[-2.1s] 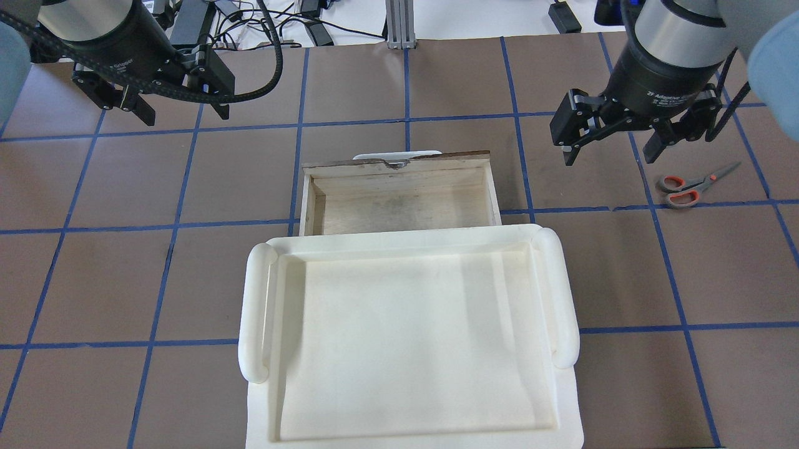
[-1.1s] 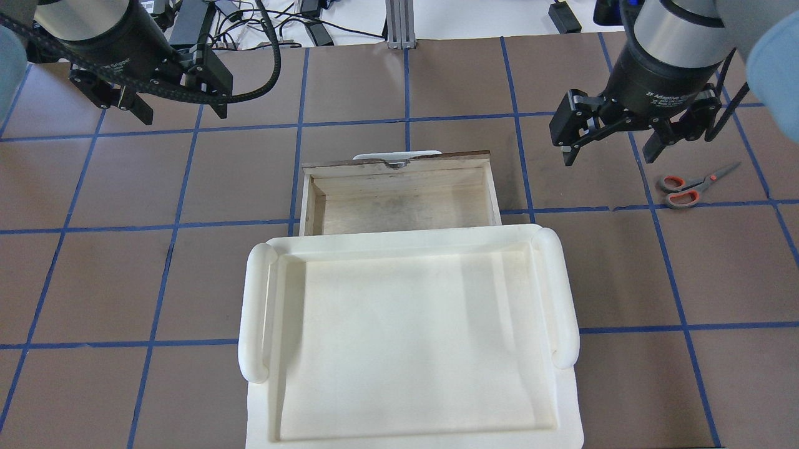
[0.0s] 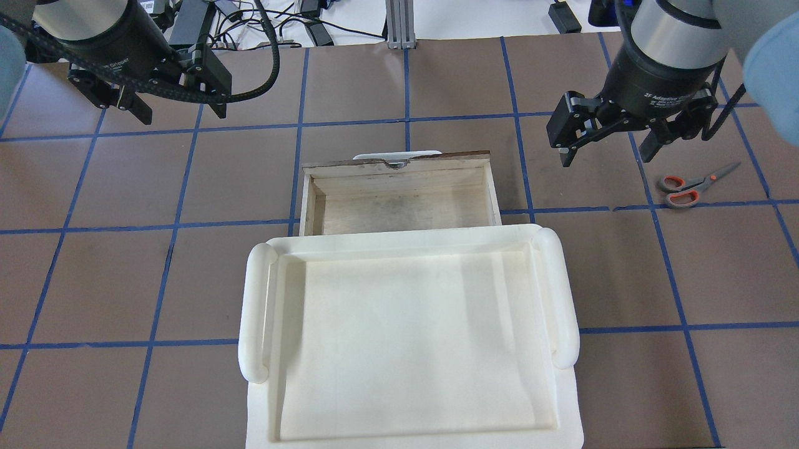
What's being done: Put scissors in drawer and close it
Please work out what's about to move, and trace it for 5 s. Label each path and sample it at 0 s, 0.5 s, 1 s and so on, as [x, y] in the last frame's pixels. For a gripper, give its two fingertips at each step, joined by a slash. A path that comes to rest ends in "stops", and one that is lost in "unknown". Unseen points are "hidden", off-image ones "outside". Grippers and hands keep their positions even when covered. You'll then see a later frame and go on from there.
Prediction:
robot's right gripper: [567, 161]/[640, 157] [568, 164]/[641, 159] [603, 162]/[670, 144] [681, 160]/[733, 131] [765, 164]/[795, 129] [779, 162]/[793, 123] [756, 178]/[756, 141] [736, 178]/[720, 140] [710, 177]/[686, 143] [702, 178]/[678, 144] [710, 185]/[685, 152]

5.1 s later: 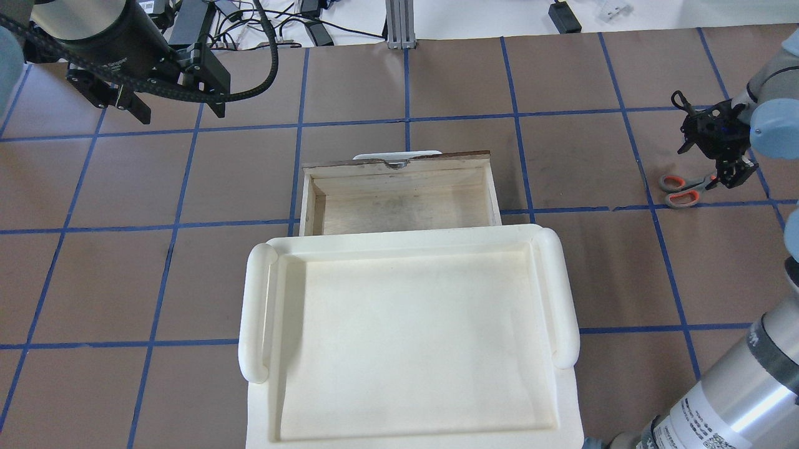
orange and grey scissors: [693, 186] [693, 186] [693, 183] [694, 177] [698, 168] [655, 156] [581, 144] [503, 161] [425, 189] [387, 212] [374, 221]
robot's right gripper: [711, 186]/[685, 153] [713, 194]/[688, 161] [712, 189]/[692, 161] [706, 178]/[698, 168] [716, 163]/[708, 152] [694, 147]/[686, 135] [607, 145]/[604, 132] [508, 170]/[508, 156] [436, 205]/[437, 190] [399, 228]/[400, 214] [393, 232]/[394, 217]

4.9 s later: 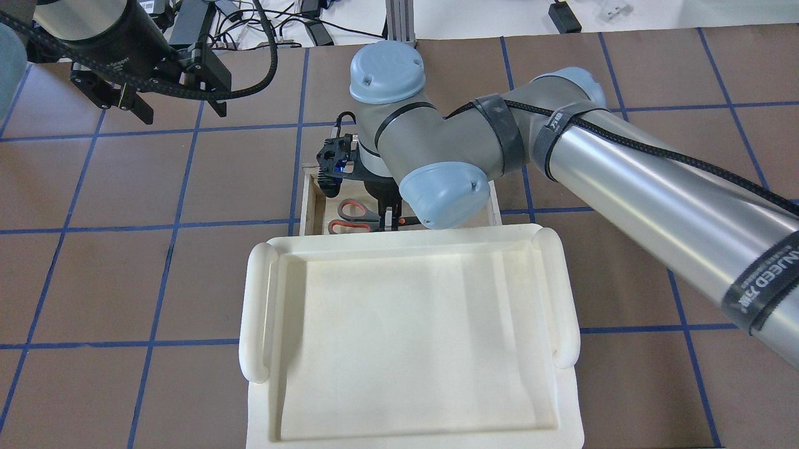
orange and grey scissors: [373, 221] [380, 222] [382, 222] [382, 222] [382, 222] [382, 222] [382, 222] [382, 222] [382, 222] [383, 226] [382, 234]
wooden drawer with white handle: [399, 201] [399, 201] [399, 201] [399, 201] [399, 201] [399, 201] [399, 201] [399, 201] [400, 202] [401, 206] [400, 219]
robot's left gripper: [155, 119]/[222, 112] [169, 126]/[233, 118] [201, 127]/[260, 122] [249, 128]/[301, 124] [298, 110]/[346, 105] [349, 104]/[395, 94] [369, 125]/[412, 116] [375, 143]/[418, 138] [377, 160]/[421, 157] [379, 161]/[424, 159] [374, 170]/[422, 168]
robot's right gripper: [392, 232]/[393, 218] [393, 224]/[401, 188] [414, 179]/[462, 151] [487, 141]/[548, 135] [535, 155]/[603, 150] [547, 157]/[616, 154] [549, 157]/[620, 155] [547, 163]/[617, 162] [546, 163]/[616, 162] stops

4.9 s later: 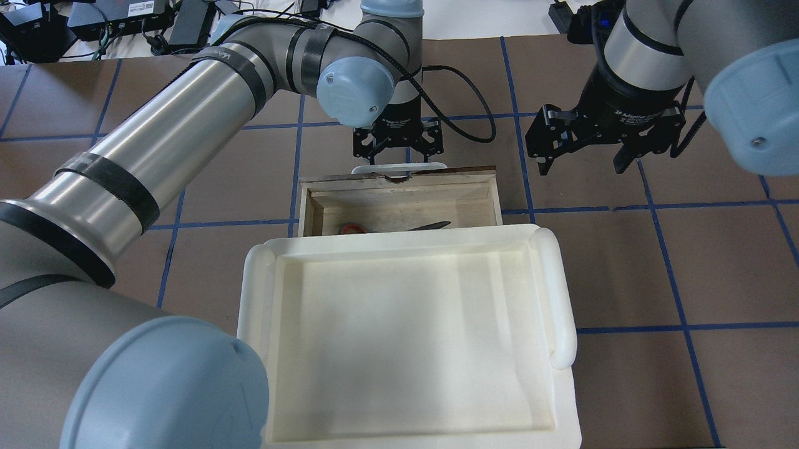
wooden drawer with white handle: [401, 216] [398, 234] [398, 246] hidden hidden hidden hidden hidden hidden hidden hidden
robot's left gripper: [375, 168]/[422, 166] [367, 185]/[416, 184] [357, 211]/[407, 214] [352, 238]/[403, 241] [354, 240]/[406, 244] [357, 184]/[409, 186] [345, 136]/[402, 138] [320, 127]/[384, 125] [257, 135]/[324, 129] [223, 163]/[290, 157] [212, 124]/[277, 118]
robot's right gripper: [545, 169]/[614, 168] [545, 170]/[614, 168] [546, 171]/[615, 169] [546, 171]/[615, 169] [546, 171]/[615, 169] [547, 171]/[616, 169] [548, 171]/[618, 168] [545, 156]/[615, 154] [545, 157]/[614, 155] [541, 152]/[607, 149] [538, 147]/[605, 145]

